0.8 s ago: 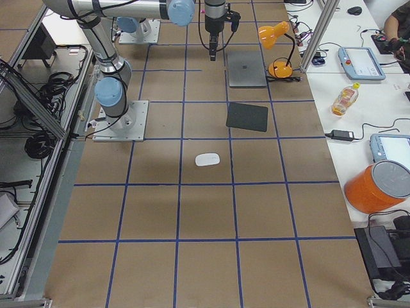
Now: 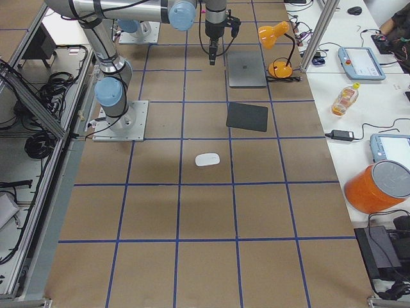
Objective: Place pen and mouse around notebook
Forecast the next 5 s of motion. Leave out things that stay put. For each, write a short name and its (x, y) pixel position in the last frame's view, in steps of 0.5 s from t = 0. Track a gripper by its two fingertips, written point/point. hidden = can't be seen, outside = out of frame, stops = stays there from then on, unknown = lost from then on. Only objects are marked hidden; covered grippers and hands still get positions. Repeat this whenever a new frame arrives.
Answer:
white computer mouse: (208, 159) (208, 159) (208, 159) (208, 159) (208, 159) (208, 159) (208, 159) (208, 159) (209, 159) (211, 159) (222, 146)
pink pen: hidden hidden hidden hidden (209, 12) (209, 12) (209, 12) (208, 14) (207, 16) (206, 19) (205, 34)
right gripper: (212, 65)/(212, 62) (211, 83)/(211, 80) (210, 106)/(210, 102) (210, 131)/(210, 127) (209, 157)/(210, 152) (212, 166)/(212, 157) (213, 169)/(213, 158) (214, 169)/(214, 158) (215, 169)/(215, 158) (216, 168)/(216, 158) (226, 154)/(226, 145)
left gripper: outside outside outside outside (209, 13)/(209, 10) (209, 14)/(209, 10) (209, 14)/(209, 11) (208, 16)/(209, 13) (207, 18)/(208, 15) (205, 20)/(207, 18) (204, 34)/(207, 33)

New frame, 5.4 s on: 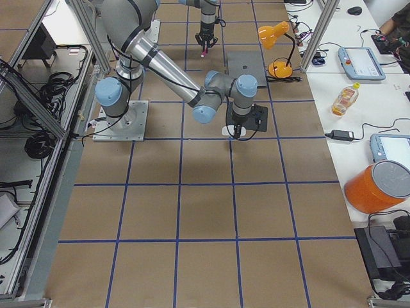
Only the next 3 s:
white computer mouse: (234, 131) (246, 120) (253, 114) stops
pink pen: (204, 49) hidden hidden hidden (206, 68) stops
right gripper: (237, 139)/(238, 130) (248, 127)/(249, 119) (255, 120)/(256, 112) (255, 120)/(255, 112) (248, 104)/(250, 98) (233, 83)/(233, 78) (217, 62)/(217, 58)
left gripper: (203, 49)/(207, 49) (205, 60)/(209, 60) (205, 65)/(213, 65) (202, 60)/(218, 62) (205, 25)/(214, 33) outside outside

